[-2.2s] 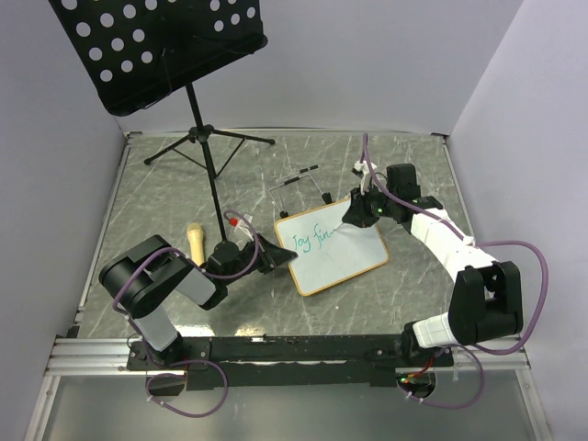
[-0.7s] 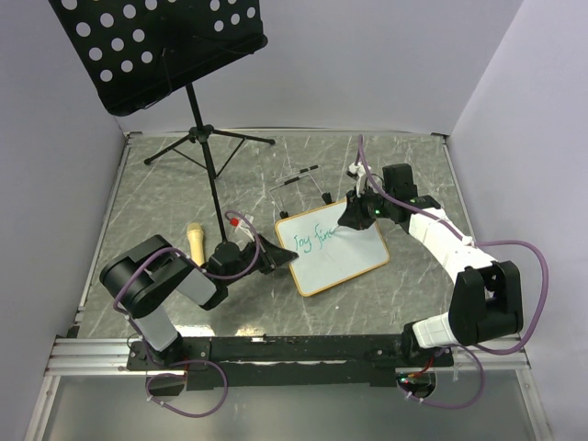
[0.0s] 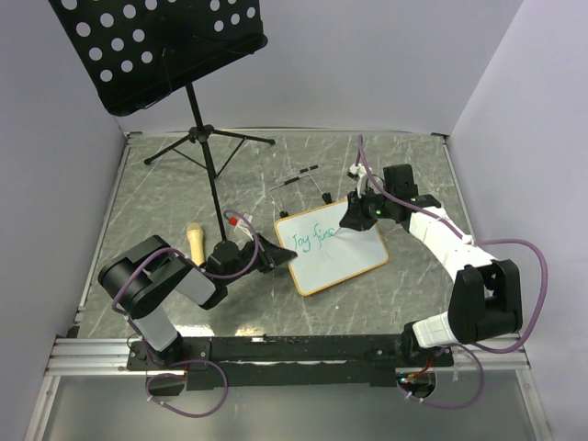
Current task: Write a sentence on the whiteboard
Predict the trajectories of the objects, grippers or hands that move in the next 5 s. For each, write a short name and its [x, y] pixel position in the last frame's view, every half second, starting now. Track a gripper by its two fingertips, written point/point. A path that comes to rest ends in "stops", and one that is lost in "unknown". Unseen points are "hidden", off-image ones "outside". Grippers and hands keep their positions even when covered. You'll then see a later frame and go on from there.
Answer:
white marker with green ink: [343, 225] [346, 225] [353, 211] [357, 209] [357, 210] stops
robot's right gripper: [340, 224]/[342, 222] [344, 223]/[345, 222] [353, 206]/[354, 205] [356, 206]/[358, 205] [355, 208]/[356, 207] [361, 208]/[363, 206] stops

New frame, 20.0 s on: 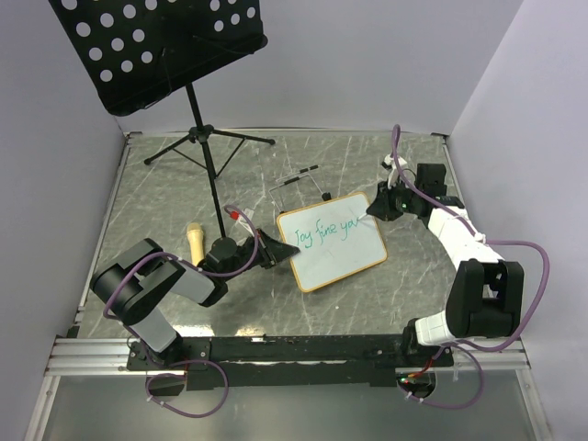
white marker with green ink: [368, 213] [371, 212] [373, 210] [375, 209] [376, 209] [377, 209] [379, 209] [379, 210] [376, 213] [370, 223] [360, 238]
robot's right gripper: [367, 211]/[368, 210] [370, 214]/[372, 213] [371, 213]/[372, 212] [374, 206]/[376, 206] [375, 206]/[377, 205] [377, 206]/[379, 205] [378, 206]/[380, 205] [378, 207]/[380, 206] [377, 209]/[378, 208] [370, 219]/[371, 218] [360, 240]/[361, 238]

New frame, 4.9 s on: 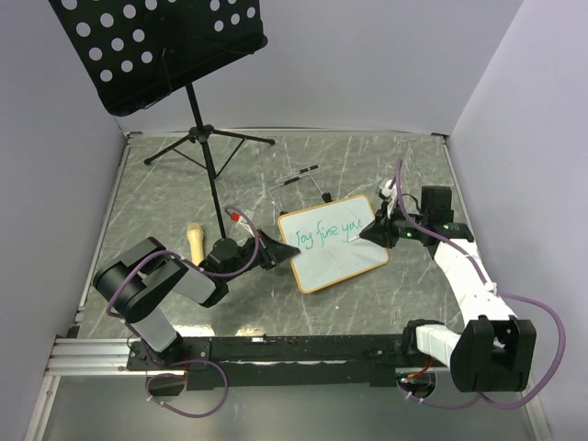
robot's right gripper: [360, 234]/[361, 232] [356, 244]/[357, 242] [352, 239]/[353, 236] [351, 241]/[352, 239] [351, 245]/[352, 243] [351, 244]/[352, 242] [352, 238]/[353, 237] [352, 237]/[354, 236] [355, 236]/[357, 235] [355, 243]/[356, 241] [358, 244]/[359, 242]

